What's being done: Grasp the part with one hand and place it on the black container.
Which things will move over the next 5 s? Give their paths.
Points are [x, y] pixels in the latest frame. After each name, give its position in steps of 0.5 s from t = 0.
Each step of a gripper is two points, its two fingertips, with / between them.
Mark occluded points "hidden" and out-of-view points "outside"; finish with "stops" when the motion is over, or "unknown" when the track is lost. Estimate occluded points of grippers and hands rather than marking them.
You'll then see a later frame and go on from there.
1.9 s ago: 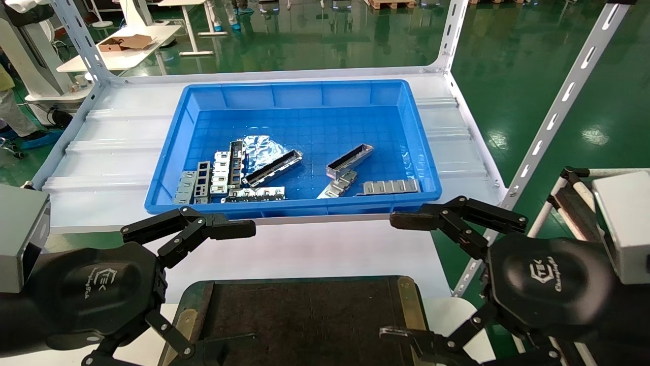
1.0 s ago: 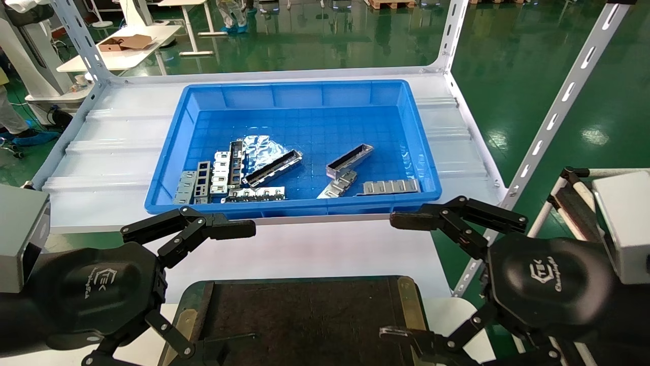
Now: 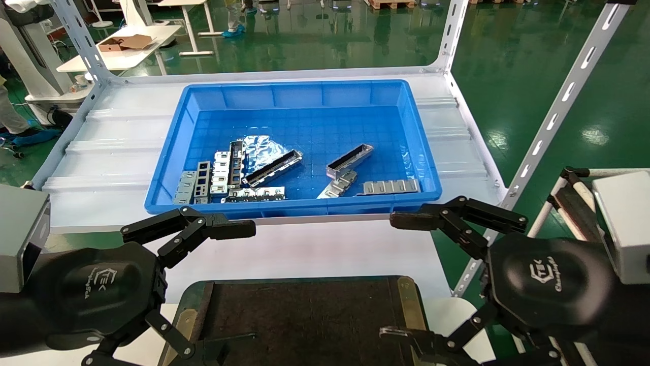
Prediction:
silver metal connector housing: [349, 160] [349, 160] [349, 160] [349, 160] [349, 160] [349, 160] [349, 160] [349, 160] [350, 160] [350, 151] [346, 115]
robot's left gripper: [218, 327]/[223, 233] [239, 298]/[236, 217] [290, 243]/[277, 183] [329, 188]/[309, 147] [347, 163]/[323, 133] [346, 160]/[321, 133] [349, 168]/[323, 144] [354, 171]/[328, 150] [350, 168]/[332, 154] [343, 157]/[335, 150] [340, 122]/[333, 116]
robot's right gripper: [395, 318]/[400, 231] [395, 318]/[400, 231] [395, 318]/[400, 231] [395, 318]/[400, 231] [395, 318]/[400, 231] [395, 318]/[400, 231] [395, 318]/[400, 231] [392, 314]/[397, 233] [384, 298]/[388, 244] [380, 279]/[382, 259] [380, 271]/[380, 266]

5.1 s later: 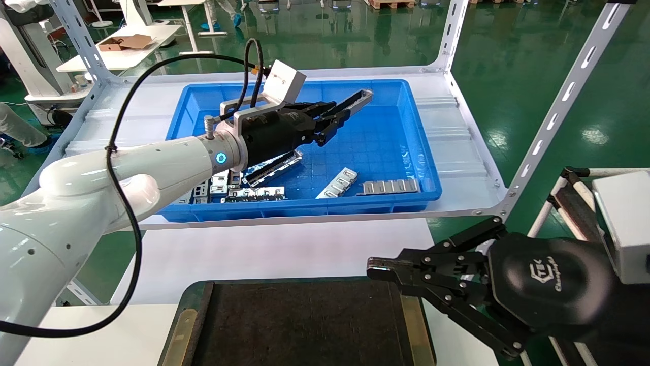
silver metal connector housing: [345, 107] [378, 124] [394, 203] [378, 309] [363, 324] [360, 325] [360, 327] [360, 328] [347, 323] [334, 318] [332, 322]
robot's left gripper: [342, 117]/[335, 111] [358, 125]/[351, 117] [360, 199]/[354, 188] [357, 310]/[351, 298] [351, 331]/[343, 324] [345, 319]/[336, 316] [351, 330]/[343, 329] [357, 335]/[349, 334] [342, 329]/[334, 328] [329, 325]/[321, 325] [326, 329]/[318, 328]

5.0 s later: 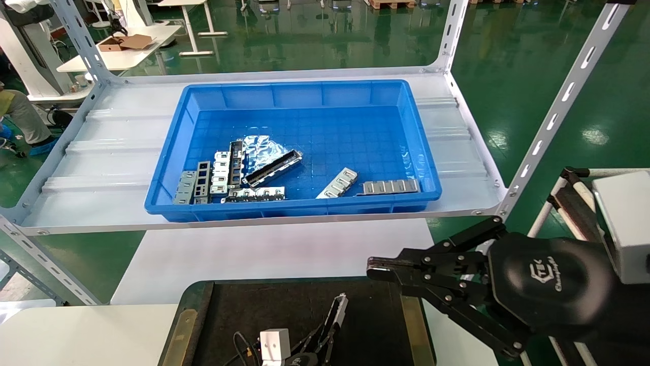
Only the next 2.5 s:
robot's left gripper: [326, 329]/[318, 328] [325, 329]/[316, 329] [325, 320]/[308, 320] [313, 292]/[284, 292] [314, 291]/[281, 284] [311, 303]/[280, 287]
robot's right gripper: [380, 271]/[380, 266] [380, 276]/[381, 261] [382, 292]/[386, 248] [390, 311]/[395, 235] [395, 318]/[399, 231] [395, 318]/[400, 231]

